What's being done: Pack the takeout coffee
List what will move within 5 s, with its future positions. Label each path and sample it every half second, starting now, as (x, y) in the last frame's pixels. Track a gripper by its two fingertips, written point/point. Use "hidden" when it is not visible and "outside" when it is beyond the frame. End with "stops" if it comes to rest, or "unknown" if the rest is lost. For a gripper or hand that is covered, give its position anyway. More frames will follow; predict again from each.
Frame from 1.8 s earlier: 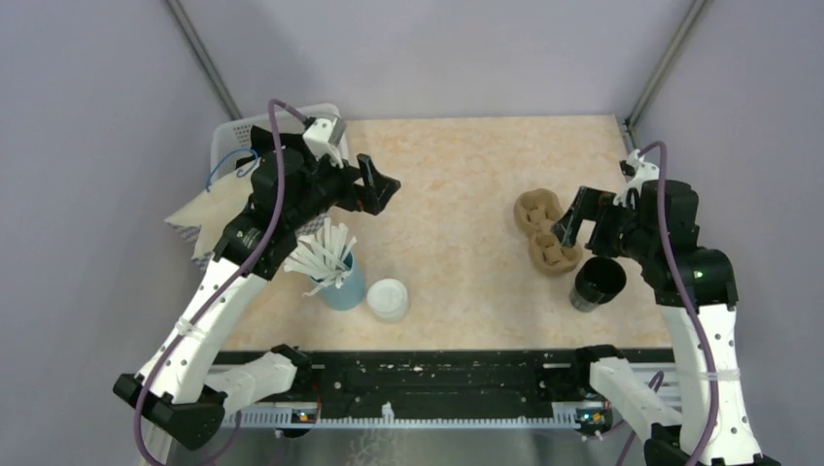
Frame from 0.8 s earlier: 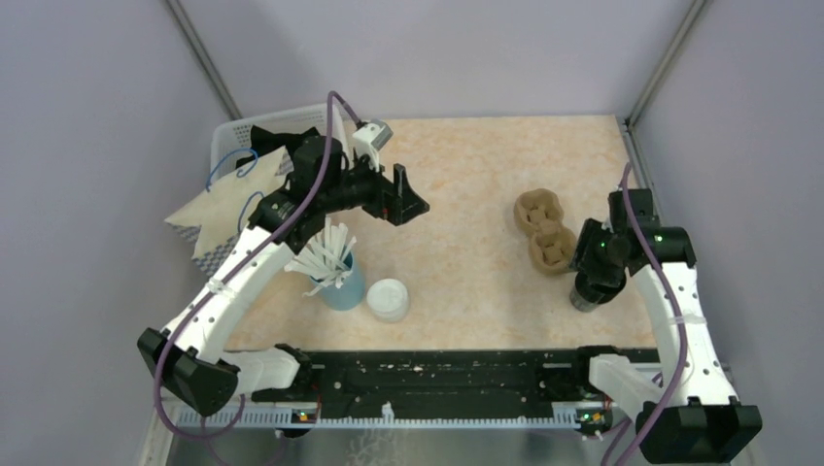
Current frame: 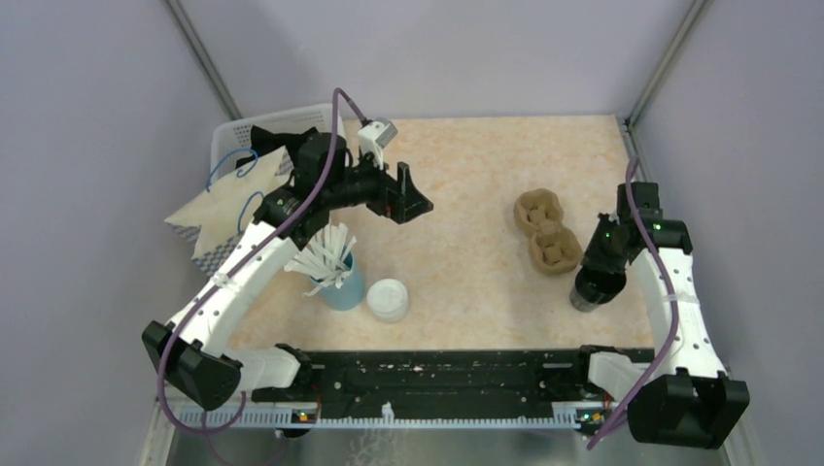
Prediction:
dark translucent coffee cup: (599, 282) (599, 282) (601, 282) (605, 280) (615, 270) (584, 238) (520, 250) (492, 275) stops
robot's left gripper: (407, 190)/(432, 204) (408, 189)/(434, 202) (410, 186)/(436, 200) (411, 186)/(436, 199) (412, 185)/(437, 198) (403, 183)/(430, 196) (376, 186)/(408, 197) (375, 202)/(406, 213) (404, 276)/(431, 291) (391, 308)/(406, 317) (392, 310)/(399, 315)
robot's right gripper: (584, 262)/(588, 264) (585, 263)/(587, 264) (587, 265)/(587, 265) (591, 266)/(592, 267) (596, 257)/(597, 258) (610, 208)/(610, 208) (479, 260)/(479, 260) (472, 274)/(475, 273) (494, 245)/(515, 243) (514, 261)/(535, 261) (512, 261)/(533, 262)

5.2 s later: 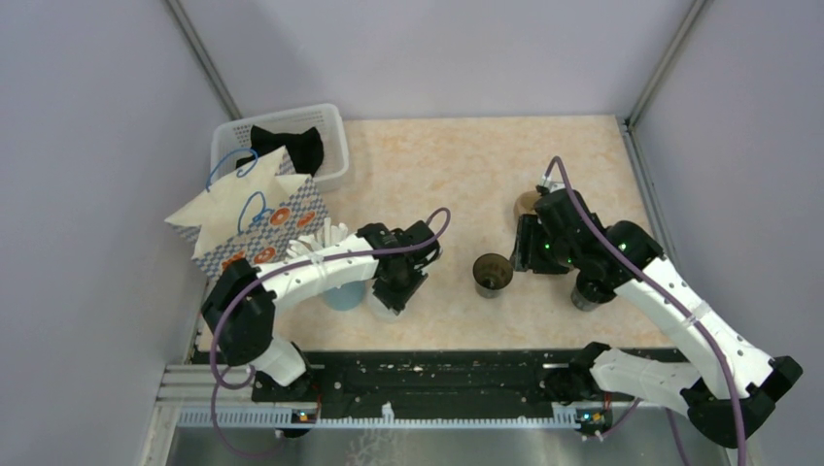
robot's left gripper: (391, 308)/(398, 313) (391, 309)/(394, 311) (392, 310)/(392, 310) (403, 292)/(403, 292) (391, 304)/(402, 311) (393, 308)/(399, 312) (391, 306)/(395, 309) (391, 307)/(395, 310) (393, 309)/(393, 309) (400, 303)/(400, 303) (396, 302)/(396, 302)

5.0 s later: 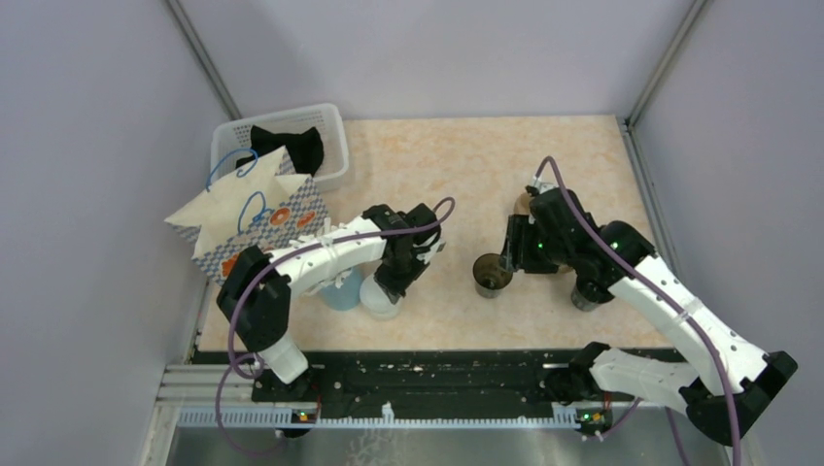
robot's left gripper: (395, 302)/(395, 302) (389, 298)/(397, 304) (392, 283)/(405, 287) (393, 291)/(402, 293) stops
robot's right gripper: (499, 262)/(519, 263) (472, 255)/(491, 256) (484, 251)/(505, 253) stops

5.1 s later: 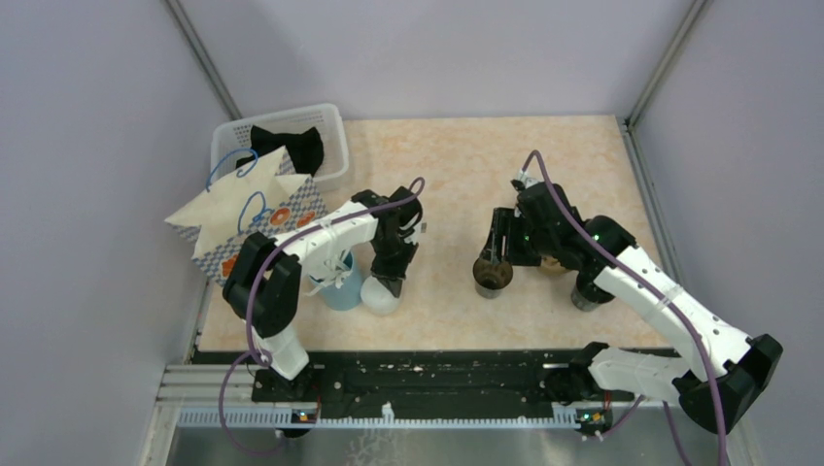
robot's left gripper: (398, 295)/(398, 295) (396, 297)/(396, 297) (394, 298)/(395, 298) (394, 298)/(394, 298) (392, 293)/(392, 293) (388, 294)/(388, 294) (385, 291)/(385, 291) (386, 296)/(386, 296) (386, 296)/(386, 296) (389, 294)/(389, 294) (382, 289)/(382, 289)

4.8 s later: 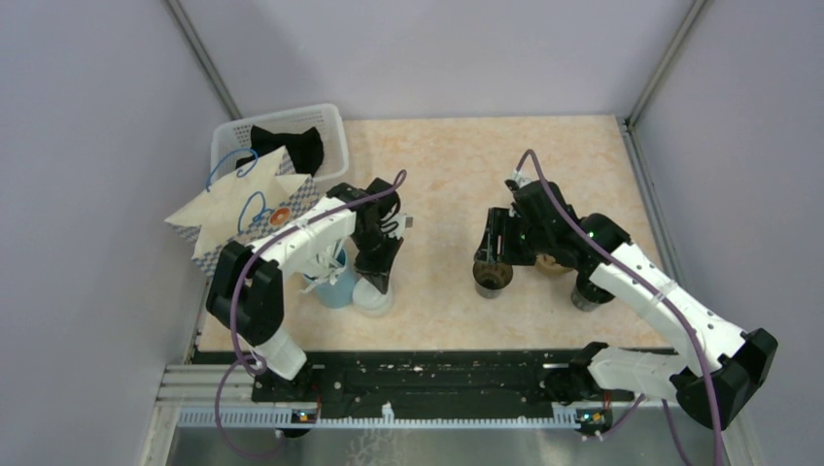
white cup lid: (371, 292) (372, 292) (380, 263) (423, 224) (451, 236) (454, 284) (456, 301) (456, 301) (456, 301) (453, 299) (447, 285)
robot's left gripper: (386, 292)/(386, 292) (383, 287)/(383, 287) (383, 273)/(383, 273) (437, 207)/(437, 207) (443, 195)/(443, 195) (445, 275)/(458, 278) (432, 311)/(443, 333) (444, 305)/(448, 330) (452, 315)/(453, 334) (453, 318)/(453, 323) (446, 297)/(446, 297)
robot's right gripper: (477, 256)/(497, 257) (475, 257)/(495, 258) (475, 257)/(495, 258) (469, 237)/(500, 237) (463, 196)/(483, 191) (498, 228)/(535, 232) (530, 235)/(570, 239) (533, 233)/(571, 239) (535, 234)/(572, 240) (539, 235)/(575, 242) (526, 237)/(562, 244)

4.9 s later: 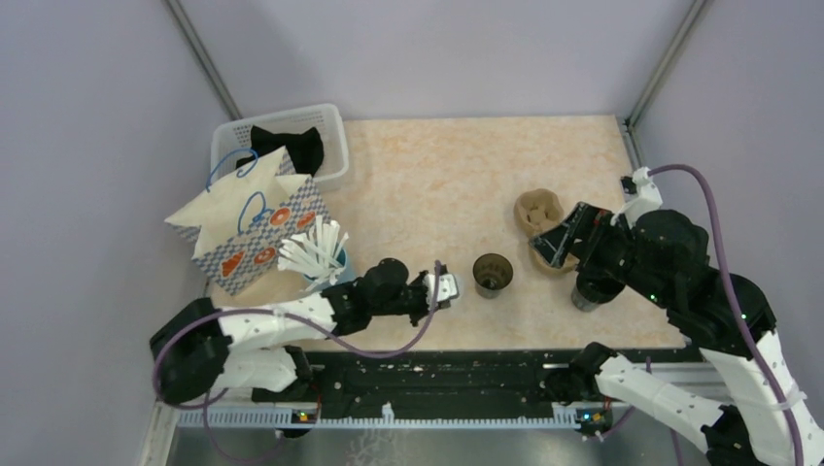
white cup lid: (447, 291) (447, 264) (447, 237) (447, 220) stops
robot's left gripper: (450, 305)/(450, 305) (439, 216)/(439, 216) (446, 206)/(446, 206) (442, 202)/(442, 202) stops
robot's right gripper: (532, 237)/(567, 243) (481, 229)/(513, 235) (446, 204)/(469, 210) (429, 215)/(462, 213) (440, 216)/(475, 214) (438, 216)/(470, 214) (437, 219)/(468, 216) (435, 220)/(466, 218) stops

